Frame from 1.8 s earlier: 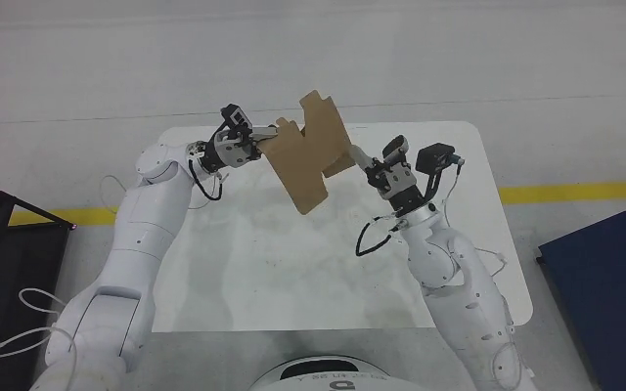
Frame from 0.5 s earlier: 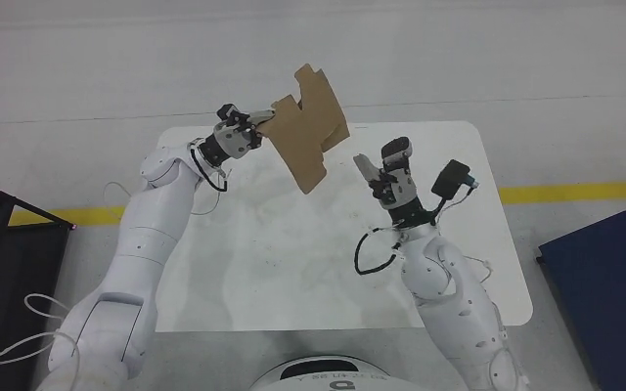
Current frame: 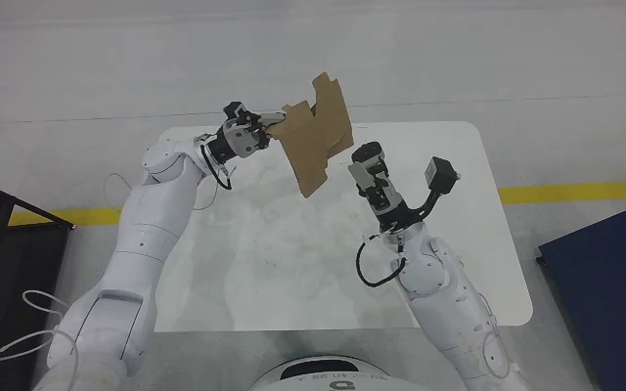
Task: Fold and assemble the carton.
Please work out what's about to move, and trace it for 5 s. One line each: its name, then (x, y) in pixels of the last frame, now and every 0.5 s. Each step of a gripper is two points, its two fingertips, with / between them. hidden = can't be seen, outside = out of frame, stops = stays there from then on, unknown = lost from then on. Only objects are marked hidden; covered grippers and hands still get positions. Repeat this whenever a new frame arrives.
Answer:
brown cardboard carton: (313, 133) (316, 131) (317, 135) (317, 140) (320, 148) (325, 162) (331, 176) (331, 182) (329, 186) (330, 185) (338, 177)
robot's left gripper: (288, 117)/(288, 116) (290, 114)/(290, 114) (290, 117)/(290, 117) (288, 122)/(288, 122) (289, 125)/(289, 125) (296, 150)/(296, 149) (300, 160)/(300, 160) (302, 168)/(302, 168) (294, 157)/(289, 136) (289, 160)/(263, 115) (289, 160)/(263, 115)
robot's right gripper: (354, 169)/(362, 143) (346, 164)/(332, 151) (364, 157)/(347, 142) (356, 158)/(335, 142) (374, 146)/(337, 137) (350, 163)/(335, 155) (345, 166)/(334, 162) (344, 174)/(339, 173) (336, 187)/(336, 187) (340, 183)/(340, 183) (342, 179)/(342, 179)

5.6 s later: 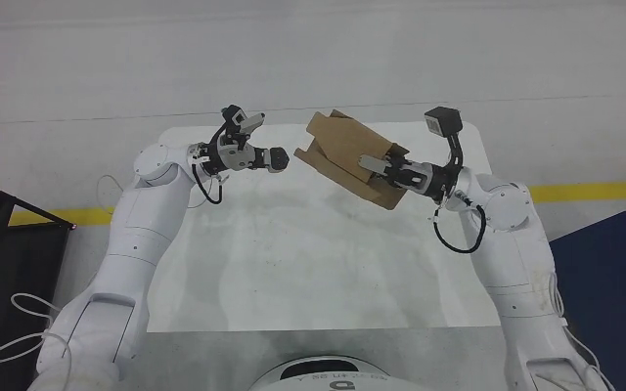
brown cardboard carton: (354, 158) (382, 162) (391, 153) (390, 153) (409, 137) (399, 134) (389, 138) (382, 148) (376, 156) (381, 152) (386, 148)
robot's left gripper: (289, 160)/(263, 115) (289, 160)/(263, 115) (289, 160)/(263, 115) (289, 160)/(263, 115) (289, 160)/(263, 115) (301, 162)/(290, 145) (321, 166)/(319, 151) (333, 162)/(339, 145) (336, 165)/(344, 144) (335, 156)/(342, 140) (312, 137)/(306, 115)
robot's right gripper: (358, 158)/(358, 158) (404, 144)/(403, 144) (412, 132)/(411, 132) (412, 132)/(411, 132) (428, 112)/(427, 113) (416, 109)/(415, 109) (405, 115)/(404, 115) (393, 122)/(393, 123) (379, 129)/(378, 129) (388, 123)/(387, 124) (398, 119)/(397, 120)

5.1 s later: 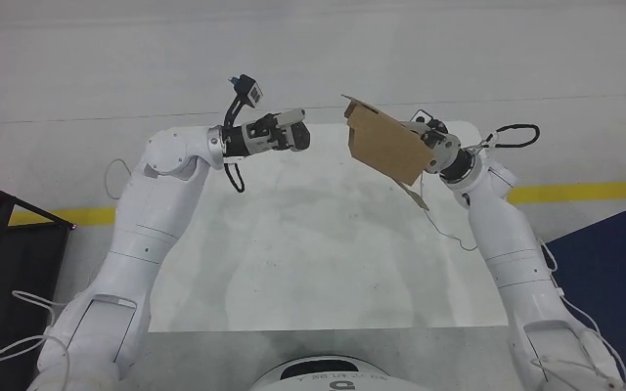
brown cardboard carton: (387, 147) (382, 155) (381, 157) (380, 156) (375, 158) (373, 159) (375, 157) (373, 160) stops
robot's left gripper: (309, 136)/(303, 113) (330, 142)/(341, 120) (329, 140)/(338, 117) (333, 143)/(342, 125) (335, 148)/(346, 133) (330, 149)/(340, 132) (313, 144)/(316, 131) (329, 159)/(343, 152) (328, 149)/(341, 141) (320, 143)/(330, 140) (335, 146)/(350, 141)
robot's right gripper: (398, 121)/(397, 121) (392, 128)/(392, 129) (391, 131)/(391, 132) (388, 129)/(387, 129) (378, 132)/(378, 133) (378, 135)/(378, 135) (383, 132)/(383, 132) (380, 135)/(379, 136) stops

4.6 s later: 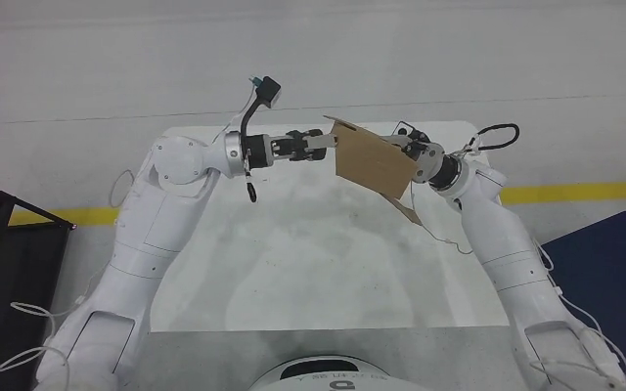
robot's left gripper: (324, 144)/(336, 140) (337, 148)/(353, 143) (315, 141)/(326, 132) (308, 139)/(317, 121) (329, 143)/(344, 131) (329, 147)/(344, 137) (332, 148)/(348, 138) (293, 103)/(316, 94) (304, 139)/(287, 77) (306, 146)/(284, 72) (321, 160)/(305, 85)

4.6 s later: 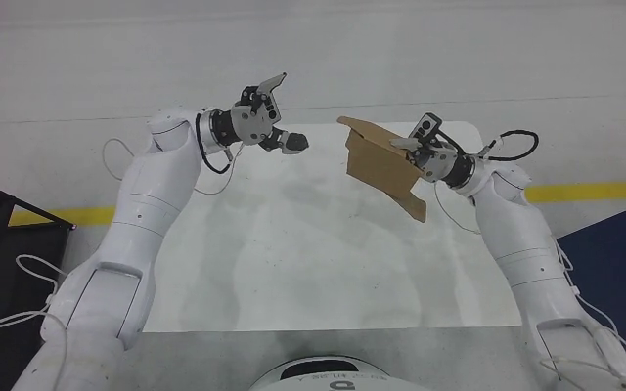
brown cardboard carton: (382, 161) (377, 170) (372, 178) (371, 180) (373, 179) (377, 172) (378, 171) (377, 173) stops
robot's left gripper: (308, 147)/(284, 73) (323, 160)/(308, 85) (331, 154)/(316, 79) (340, 159)/(329, 85) (348, 164)/(344, 103) (349, 153)/(349, 140) (342, 156)/(342, 141) (339, 153)/(338, 135) (338, 145)/(339, 125) (347, 147)/(349, 127) (350, 151)/(352, 130)
robot's right gripper: (389, 141)/(389, 141) (377, 149)/(377, 150) (374, 158)/(374, 158) (372, 162)/(372, 162) (373, 161)/(372, 162) (376, 153)/(376, 154) (381, 150)/(381, 150) (380, 153)/(380, 153) stops

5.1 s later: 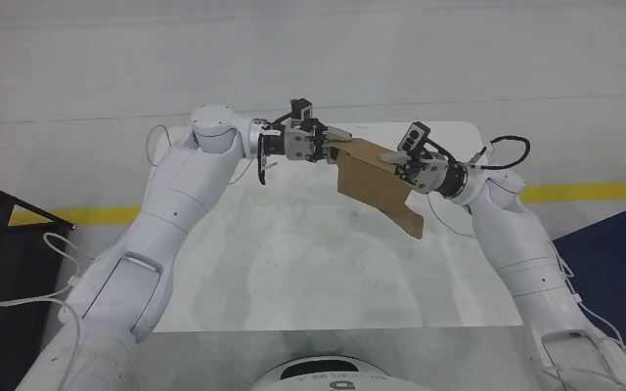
brown cardboard carton: (376, 177) (378, 175) (379, 175) (382, 169) (375, 166) (376, 166) (378, 168) (379, 169) (385, 167) stops
robot's left gripper: (350, 154)/(353, 133) (345, 158)/(348, 138) (347, 165)/(351, 145) (347, 167)/(350, 147) (346, 161)/(347, 140) (346, 165)/(348, 144) (335, 175)/(342, 148) (336, 189)/(352, 150) (343, 197)/(362, 161) (349, 196)/(367, 160) (354, 189)/(369, 157)
robot's right gripper: (377, 156)/(377, 156) (379, 152)/(379, 153) (377, 153)/(376, 153) (379, 144)/(379, 145) (377, 145)/(376, 146) (377, 146)/(376, 146) (374, 147)/(374, 147) (378, 148)/(378, 149) (388, 141)/(388, 142) stops

